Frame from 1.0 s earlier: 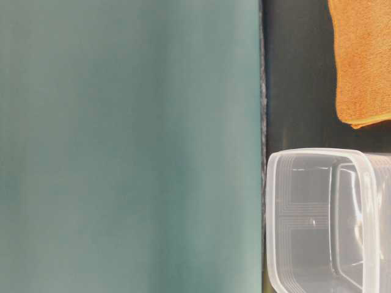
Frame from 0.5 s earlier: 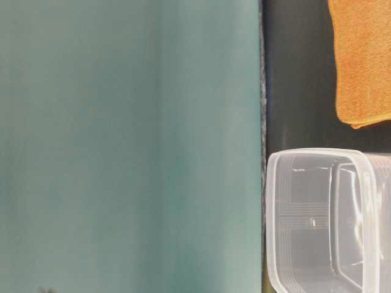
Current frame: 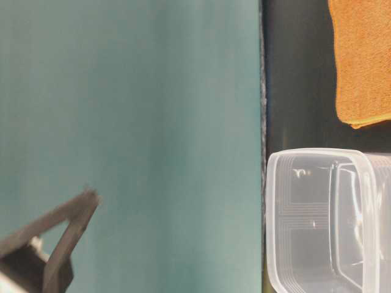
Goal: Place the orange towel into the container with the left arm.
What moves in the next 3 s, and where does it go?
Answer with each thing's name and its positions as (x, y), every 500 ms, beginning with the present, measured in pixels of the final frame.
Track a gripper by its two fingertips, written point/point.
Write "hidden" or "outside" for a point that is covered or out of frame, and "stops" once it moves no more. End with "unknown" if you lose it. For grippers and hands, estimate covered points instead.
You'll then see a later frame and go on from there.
orange towel: (364, 60) (364, 60) (364, 60) (366, 58) (367, 55) (249, 67) (207, 160)
robot gripper: (91, 192)/(98, 198) (155, 89)/(161, 97) (320, 18)/(323, 26) (368, 14)/(369, 25) (387, 25)/(387, 38) (232, 53)/(233, 62) (183, 159)/(184, 165)

